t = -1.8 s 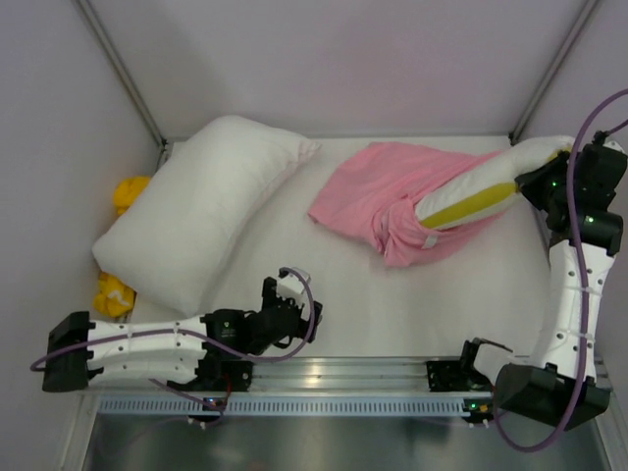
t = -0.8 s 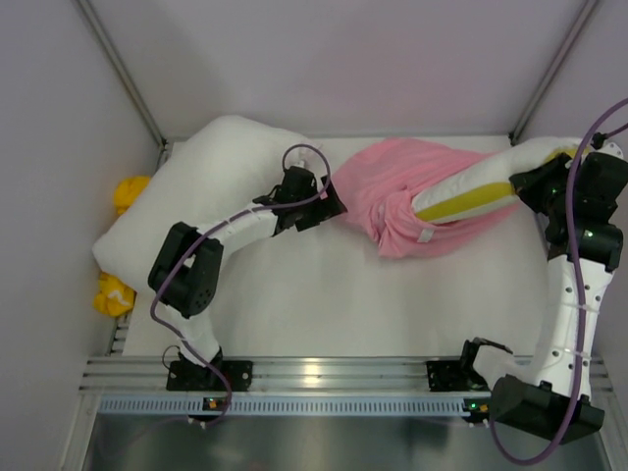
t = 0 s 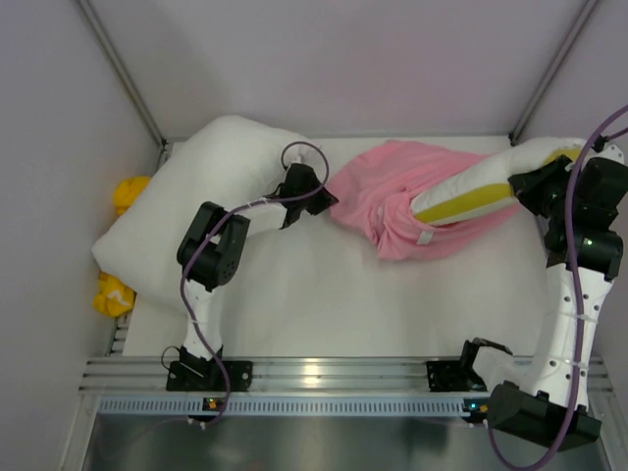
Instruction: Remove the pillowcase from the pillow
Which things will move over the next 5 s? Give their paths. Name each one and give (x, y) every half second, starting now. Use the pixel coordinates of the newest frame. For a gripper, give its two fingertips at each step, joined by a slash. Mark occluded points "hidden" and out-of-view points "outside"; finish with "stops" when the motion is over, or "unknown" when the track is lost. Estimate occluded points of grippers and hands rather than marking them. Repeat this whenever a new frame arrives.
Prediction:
pink pillowcase: (405, 199) (369, 215) (325, 244) (302, 263) (290, 270) (278, 275) (314, 282) (326, 284) (323, 283) (317, 283) (316, 286)
white pillow with yellow edge: (470, 189) (450, 204) (430, 216) (421, 224) (416, 228) (413, 230) (400, 236) (393, 242) (390, 246) (387, 247) (385, 246)
robot's left gripper: (335, 202)/(336, 201) (298, 192)/(298, 192) (210, 222)/(210, 222) (147, 258)/(147, 258) (101, 277)/(101, 277) (82, 282)/(82, 282) (246, 248)/(260, 251) (290, 241)/(314, 248) (276, 218)/(313, 225) (342, 188)/(365, 199) (342, 207)/(362, 218)
robot's right gripper: (514, 178)/(516, 179) (504, 183)/(505, 184) (493, 189)/(494, 190) (489, 192)/(490, 193) (487, 193)/(488, 194) (494, 193)/(495, 194) (469, 191)/(469, 192) (440, 209)/(441, 210) (448, 220)/(449, 220) (439, 223)/(440, 224) (440, 225)/(441, 225)

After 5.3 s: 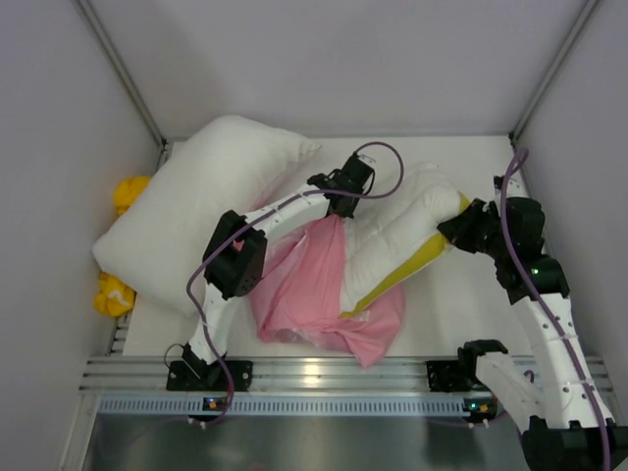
pink pillowcase: (314, 286) (289, 297) (286, 300) (277, 307) (273, 310) (272, 311) (274, 315) (293, 307) (307, 302) (311, 296) (315, 291)
white pillow with yellow edge: (384, 244) (368, 237) (366, 235) (359, 256) (356, 263) (355, 262) (364, 263) (405, 264) (444, 256) stops
robot's left gripper: (339, 209)/(339, 209) (309, 189)/(309, 189) (293, 201)/(293, 201) (280, 214)/(280, 214) (275, 222)/(275, 222) (273, 223)/(273, 223) (289, 220)/(289, 220) (309, 221)/(309, 221) (304, 228)/(304, 228) (301, 221)/(322, 225) (334, 278)/(351, 284)
robot's right gripper: (442, 226)/(443, 226) (424, 231)/(452, 243) (442, 184)/(475, 193) (410, 183)/(439, 184) (387, 190)/(404, 189) (360, 202)/(366, 198) (376, 201)/(376, 201) (424, 200)/(425, 200) (482, 187)/(483, 187) (496, 191)/(497, 191) (490, 194)/(491, 195)

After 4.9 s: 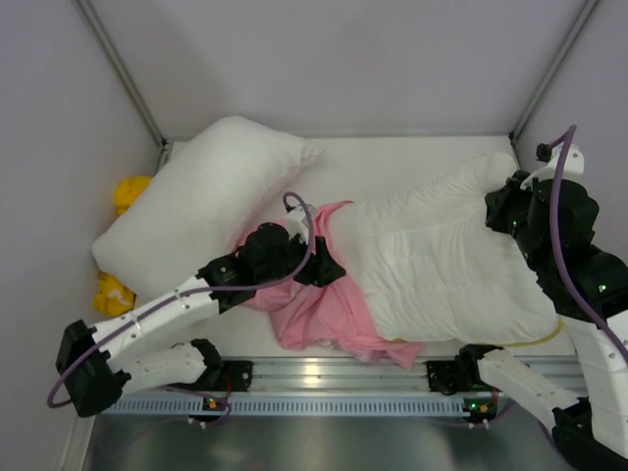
pink pillowcase: (316, 292) (309, 285) (309, 279) (312, 272) (316, 265) (314, 265) (318, 265) (324, 265) (331, 264) (329, 268) (332, 270)
white pillow with yellow edge: (446, 259) (446, 259) (449, 248) (452, 235) (454, 224) (454, 225) (453, 209) (457, 179) (477, 137) (494, 159) (484, 215)
robot's left gripper: (327, 266)/(344, 271) (344, 298)/(359, 302) (338, 301)/(338, 301) (301, 297)/(310, 299) (351, 262)/(380, 268) (361, 271)/(365, 273) (321, 300)/(321, 300) (323, 303)/(323, 303) (326, 294)/(326, 294) (315, 291)/(315, 291) (328, 296)/(328, 296)
robot's right gripper: (491, 195)/(492, 195) (490, 195)/(491, 195) (489, 190)/(490, 191) (518, 159)/(519, 160) (508, 167)/(509, 167) (508, 170)/(510, 170) (505, 146)/(506, 147) (504, 125)/(505, 125) (551, 57)/(553, 57) (555, 98)/(556, 98) (563, 218)/(565, 220)

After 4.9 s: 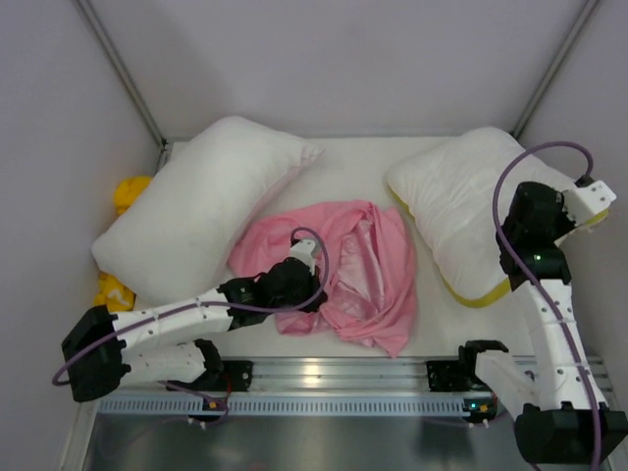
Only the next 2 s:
pink pillowcase: (332, 270) (339, 270) (352, 271) (355, 269) (355, 267)
white pillow with yellow edge: (485, 212) (478, 236) stops
robot's left gripper: (325, 297)/(325, 297) (364, 273)/(364, 273) (391, 224)/(418, 233) (329, 237)/(360, 240) (288, 261)/(312, 258)
robot's right gripper: (563, 214)/(564, 215) (583, 177)/(614, 218) (512, 174)/(550, 198) (476, 194)/(514, 211) (417, 237)/(454, 241)

